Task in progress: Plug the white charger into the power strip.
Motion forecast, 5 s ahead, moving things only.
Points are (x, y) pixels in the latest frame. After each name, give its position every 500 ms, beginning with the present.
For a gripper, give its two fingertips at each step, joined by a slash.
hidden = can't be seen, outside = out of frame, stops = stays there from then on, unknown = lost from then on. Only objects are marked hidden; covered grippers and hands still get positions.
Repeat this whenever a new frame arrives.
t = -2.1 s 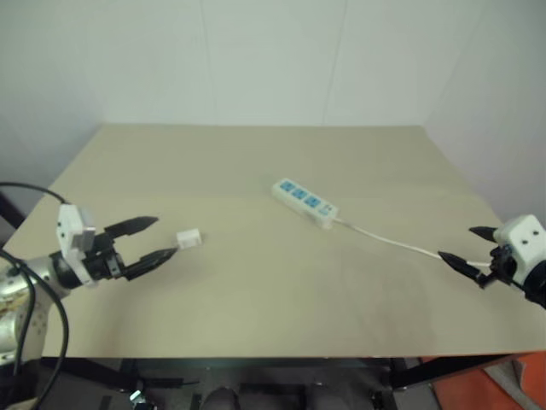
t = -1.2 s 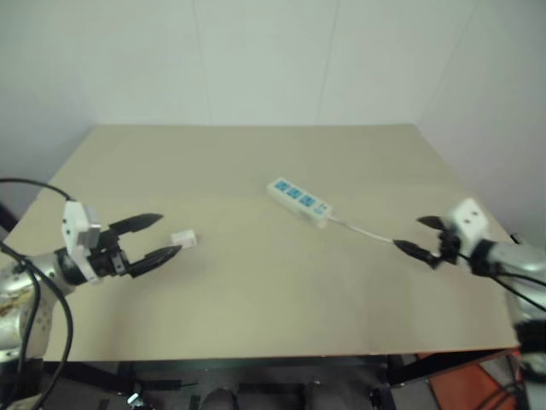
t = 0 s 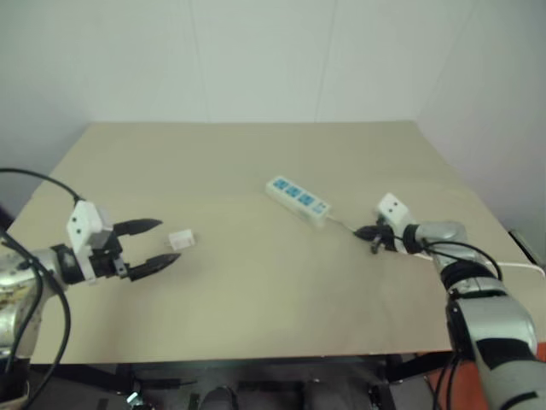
white power strip with blue sockets: (298, 201) (310, 222) (313, 229) (314, 229) (312, 228) (311, 228) (310, 229) (309, 230) (295, 245) (266, 279) (252, 290)
left gripper: (163, 222)/(181, 255) (167, 224)/(184, 256) (171, 220)/(187, 252) (170, 219)/(187, 252) (169, 219)/(186, 251) (168, 219)/(186, 251) (168, 219)/(187, 250) (169, 218)/(188, 250) (168, 202)/(189, 233) (167, 178)/(193, 207) (165, 208)/(200, 226)
right gripper: (355, 231)/(353, 234) (373, 252)/(366, 261) (363, 244)/(342, 268) (344, 232)/(318, 246) (340, 234)/(316, 248) (340, 233)/(316, 247) (339, 236)/(315, 249) (337, 238)/(313, 251) (327, 246)/(309, 266) (304, 263)/(299, 297) (287, 271)/(285, 305)

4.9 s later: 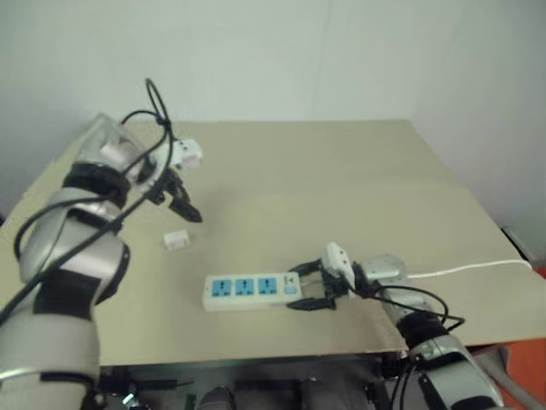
white power strip with blue sockets: (253, 291) (248, 287) (247, 287) (247, 287) (246, 287) (241, 288) (238, 285) stops
white charger: (177, 240) (172, 240) (171, 240) (171, 240) hidden (235, 192) (246, 236) (242, 265) (241, 270) (244, 269) (247, 267)
left gripper: (167, 203)/(202, 221) (157, 227)/(194, 243) (155, 235)/(190, 249) (158, 238)/(187, 250) (177, 230)/(190, 237) (225, 188)/(234, 199) (245, 222)/(253, 236) (241, 251)/(248, 267) (240, 255)/(246, 270) (244, 255)/(250, 270) (247, 254)/(253, 268)
right gripper: (288, 272)/(286, 306) (284, 270)/(280, 304) (282, 270)/(278, 304) (282, 270)/(278, 304) (281, 270)/(277, 304) (276, 269)/(273, 303) (274, 268)/(270, 300) (271, 267)/(266, 299) stops

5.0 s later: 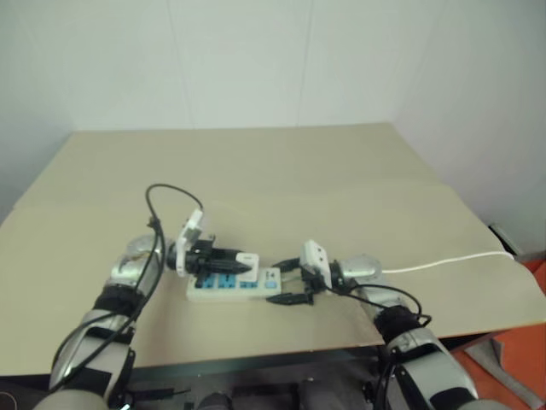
white power strip with blue sockets: (235, 284) (235, 284) (235, 284) (235, 286) (235, 286) (235, 286) (237, 285) (245, 283) stops
white charger: (247, 267) (249, 272) (248, 276) (247, 280) (247, 281) (247, 282) (250, 280) (258, 279) stops
left gripper: (247, 254)/(253, 268) (248, 257)/(254, 272) (248, 261)/(255, 278) (247, 266)/(253, 283) (245, 268)/(251, 289) (238, 269)/(236, 301) (200, 262)/(199, 299) (155, 258)/(158, 295) (147, 251)/(152, 287) (148, 244)/(152, 278) (149, 242)/(152, 274)
right gripper: (270, 266)/(265, 299) (270, 266)/(265, 299) (271, 266)/(266, 300) (270, 268)/(266, 302) (270, 269)/(266, 302) (270, 269)/(265, 302) (281, 265)/(277, 302) (332, 253)/(332, 292) (354, 251)/(354, 293) (350, 248)/(347, 290) (342, 248)/(337, 289)

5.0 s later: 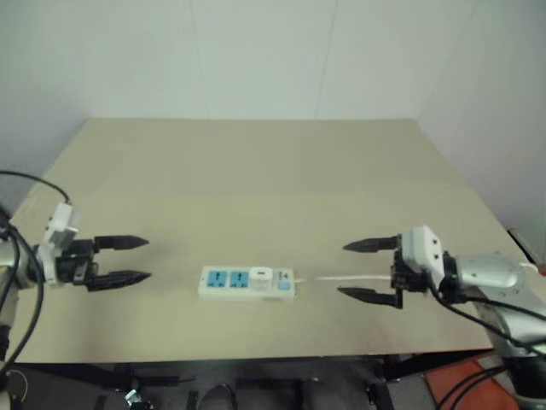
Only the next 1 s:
left gripper: (149, 242)/(152, 274) (149, 224)/(152, 252) (155, 220)/(158, 246)
right gripper: (342, 248)/(337, 289) (330, 235)/(323, 276) (327, 231)/(320, 272)

